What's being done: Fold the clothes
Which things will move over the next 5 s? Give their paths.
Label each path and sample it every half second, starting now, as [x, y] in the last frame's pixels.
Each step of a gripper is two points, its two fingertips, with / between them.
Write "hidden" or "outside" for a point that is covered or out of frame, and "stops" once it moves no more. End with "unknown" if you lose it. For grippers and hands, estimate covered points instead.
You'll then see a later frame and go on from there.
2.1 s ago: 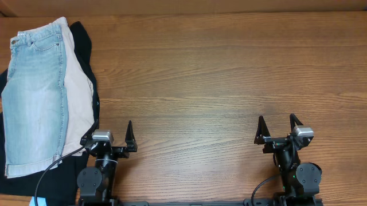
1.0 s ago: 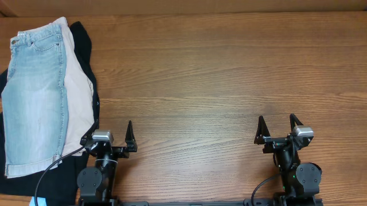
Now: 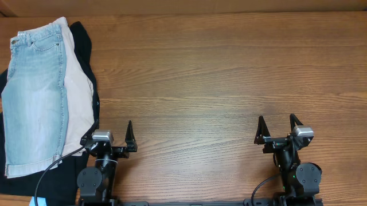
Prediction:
light blue denim shorts: [34, 102] [34, 102] [34, 102] [34, 102] [34, 102] [34, 102] [34, 102] [34, 102] [34, 102] [34, 101] [42, 97]
robot's left gripper: [99, 121]/[130, 122] [98, 121]/[129, 122] [86, 117]/[119, 115] [80, 112]/[116, 111] [92, 75]/[127, 82] [99, 50]/[131, 59] [41, 62]/[73, 59] [41, 85]/[65, 81] [52, 87]/[70, 84] [54, 77]/[54, 77] [55, 70]/[55, 70]
robot's right gripper: [261, 117]/[290, 115] [261, 117]/[290, 115] [261, 116]/[291, 113] [264, 114]/[297, 105] [256, 86]/[286, 80] [228, 71]/[247, 66] [218, 77]/[233, 74] [217, 77]/[229, 74] [217, 77]/[229, 74] [217, 76]/[229, 74] [221, 75]/[229, 74]

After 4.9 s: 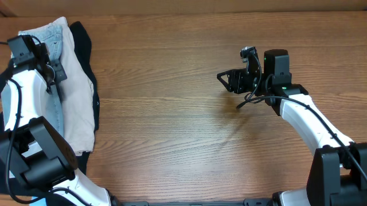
light blue denim shorts: [33, 100] [77, 87] [141, 99] [166, 96] [171, 97] [173, 97] [173, 97] [173, 97] [177, 101] [180, 104] [179, 105]
robot's left gripper: [55, 76]/[55, 76] [108, 38]/[109, 38] [220, 52]/[221, 52] [240, 52]/[247, 56] [193, 22]/[220, 30] [154, 29]/[181, 30] [150, 33]/[178, 35] stops
robot's right gripper: [219, 76]/[228, 75] [256, 74]/[264, 75] [283, 86]/[291, 89] [294, 87]/[303, 92] [261, 95]/[271, 100] [221, 106]/[233, 114] [216, 108]/[224, 114] [216, 113]/[225, 119] [229, 122]/[229, 122] [243, 123]/[253, 127] [236, 135]/[248, 140]

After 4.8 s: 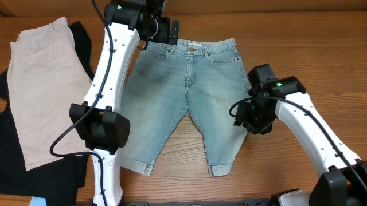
light blue denim shorts: [179, 105] [179, 105] [176, 102] [173, 100] [174, 100] [175, 100] [176, 102] [179, 105] [184, 108] [187, 109] [187, 109]
robot's right gripper: [235, 125]/[248, 130] [237, 135]/[241, 137] [212, 111]/[212, 111] [187, 121]/[196, 122] [229, 104]/[240, 110] [219, 104]/[227, 109] [218, 113]/[219, 113] [248, 114]/[248, 115] [259, 118]/[260, 118] [262, 114]/[284, 126] [251, 120]/[269, 129]

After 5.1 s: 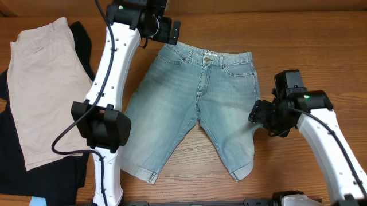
robot's left gripper: [151, 30]/[178, 36] [157, 51]/[180, 58] [157, 51]/[180, 58] [157, 51]/[180, 57] [157, 50]/[180, 57] [157, 50]/[180, 56] [157, 49]/[180, 56] [157, 49]/[180, 56] [157, 48]/[181, 55] [170, 39]/[191, 50] [206, 58]/[219, 78]
robot's right gripper: [248, 117]/[267, 126] [251, 127]/[270, 137] [251, 127]/[264, 136] [238, 121]/[251, 126] [238, 127]/[253, 134] [250, 133]/[261, 141] [244, 137]/[246, 138] [265, 149]/[266, 150] [280, 155]/[281, 156] [268, 121]/[281, 135] [261, 119]/[282, 136]

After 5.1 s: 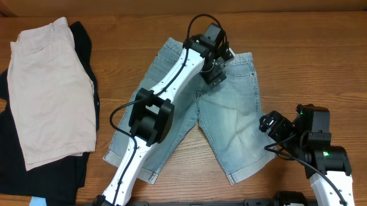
light blue denim shorts: [190, 111] [187, 108] [167, 104] [164, 105] [164, 105] [169, 106] [193, 112] [195, 113] [195, 113] [195, 113] [191, 103]
robot's left gripper: [204, 62]/[217, 81] [184, 59]/[204, 71] [140, 64]/[164, 63] [142, 53]/[166, 51] [141, 44]/[166, 43] [137, 40]/[162, 41] [138, 36]/[164, 39] [170, 48]/[190, 63] [173, 74]/[189, 90] [177, 82]/[193, 97] [175, 72]/[195, 83]
robot's right gripper: [261, 119]/[282, 136] [260, 114]/[281, 131] [249, 122]/[266, 134] [246, 126]/[246, 126] [246, 132]/[246, 132] [260, 129]/[261, 130] [287, 121]/[290, 126] [293, 86]/[307, 100] [277, 86]/[295, 99] stops

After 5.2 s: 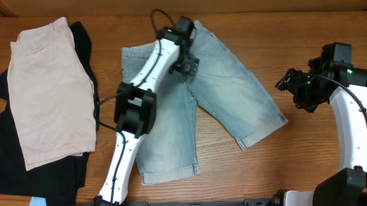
light blue denim shorts: [190, 99] [184, 96] [178, 92] [174, 89] [174, 89] [179, 89] [195, 89] [204, 89] stops
robot's left gripper: [168, 65]/[190, 70] [152, 55]/[171, 46] [158, 36]/[178, 30] [151, 29]/[173, 27] [145, 34]/[170, 34] [145, 33]/[169, 35] [146, 32]/[171, 34] [141, 30]/[167, 33] stops
robot's right gripper: [275, 86]/[293, 100] [263, 84]/[282, 97] [221, 100]/[241, 106] [222, 120]/[235, 120] [227, 124]/[227, 124] [241, 116]/[241, 116] [278, 102]/[279, 103] [258, 96]/[270, 103] [206, 130]/[226, 126] [200, 141]/[217, 136] [208, 146]/[212, 145]

